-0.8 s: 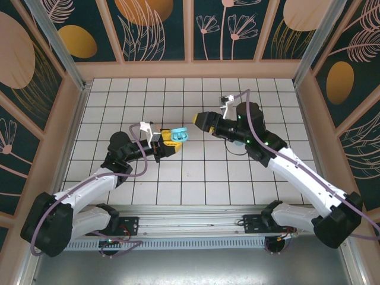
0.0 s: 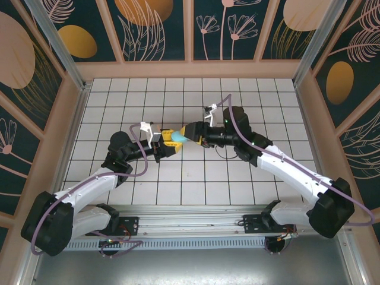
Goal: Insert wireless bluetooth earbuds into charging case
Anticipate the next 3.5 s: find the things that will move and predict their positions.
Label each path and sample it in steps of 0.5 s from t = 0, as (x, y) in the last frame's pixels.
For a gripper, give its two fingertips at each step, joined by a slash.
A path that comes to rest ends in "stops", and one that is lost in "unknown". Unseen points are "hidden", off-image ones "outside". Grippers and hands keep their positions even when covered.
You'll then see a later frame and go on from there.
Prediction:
light blue charging case: (180, 137) (187, 131) (194, 125) (193, 141) stops
robot's left gripper: (180, 136)/(182, 142) (177, 133)/(179, 139) (157, 128)/(171, 142) (131, 133)/(153, 138) (126, 134)/(148, 137) (109, 130)/(131, 127) (94, 135)/(115, 129) (101, 135)/(121, 130)
robot's right gripper: (180, 132)/(186, 134) (178, 131)/(180, 133) (195, 121)/(197, 123) (191, 137)/(193, 138) (191, 134)/(204, 138) (218, 111)/(238, 110) (252, 127)/(273, 129) (258, 128)/(279, 131)

